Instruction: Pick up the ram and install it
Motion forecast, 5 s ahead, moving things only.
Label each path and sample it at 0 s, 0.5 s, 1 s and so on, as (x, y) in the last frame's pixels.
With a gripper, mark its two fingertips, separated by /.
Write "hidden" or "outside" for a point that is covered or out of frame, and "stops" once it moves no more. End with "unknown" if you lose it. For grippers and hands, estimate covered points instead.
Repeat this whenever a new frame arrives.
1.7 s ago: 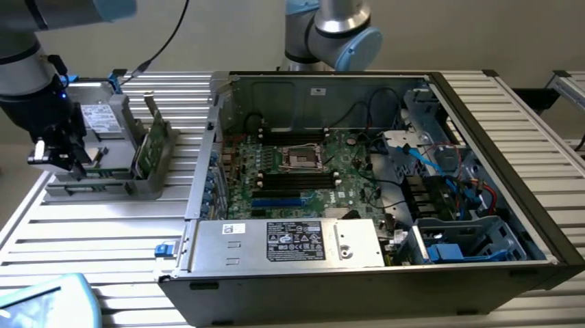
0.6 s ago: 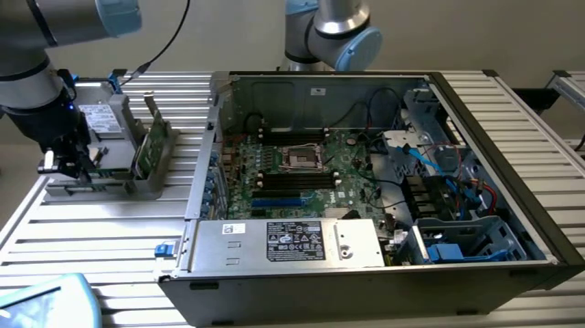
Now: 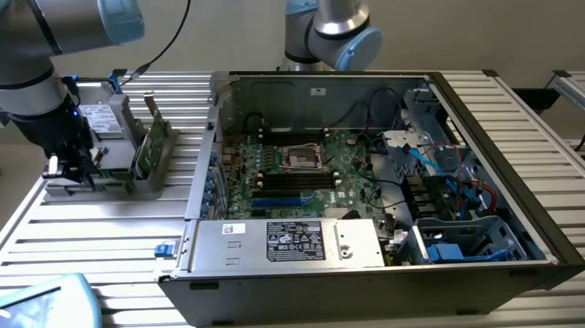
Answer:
gripper: (90, 173)/(87, 185) (92, 176)/(89, 188) (94, 179)/(91, 191) (95, 180)/(92, 192) stops

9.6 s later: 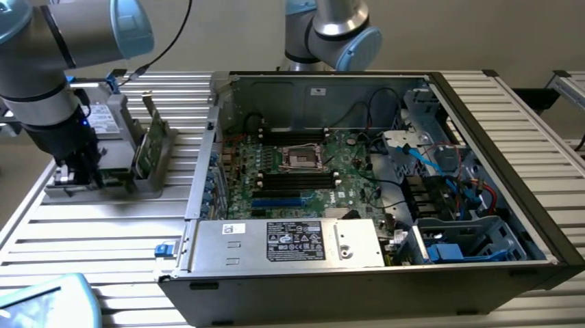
gripper: (94, 183)/(94, 186) (94, 183)/(93, 185) (92, 183)/(92, 185) (92, 183)/(91, 186) (93, 184)/(93, 186) (94, 186)/(94, 188) (96, 188)/(95, 190) (96, 188)/(95, 190) (97, 185)/(94, 193) (97, 180)/(92, 196) (92, 181)/(87, 197)

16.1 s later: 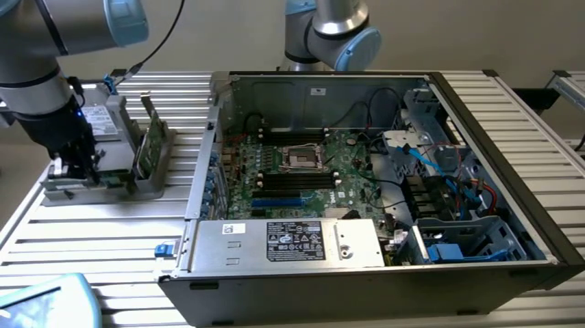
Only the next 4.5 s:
green RAM stick: (81, 185) (81, 185) (81, 184) (80, 183) (79, 181) (74, 178) (69, 174) (65, 168) (62, 159) (60, 149)
gripper: (91, 181)/(90, 182) (90, 180)/(90, 182) (90, 179)/(90, 181) (90, 178)/(90, 180) (89, 177)/(88, 178) (85, 175)/(85, 177) (80, 171)/(80, 173) (76, 164)/(75, 166) (71, 155)/(70, 156) (73, 145)/(72, 147)

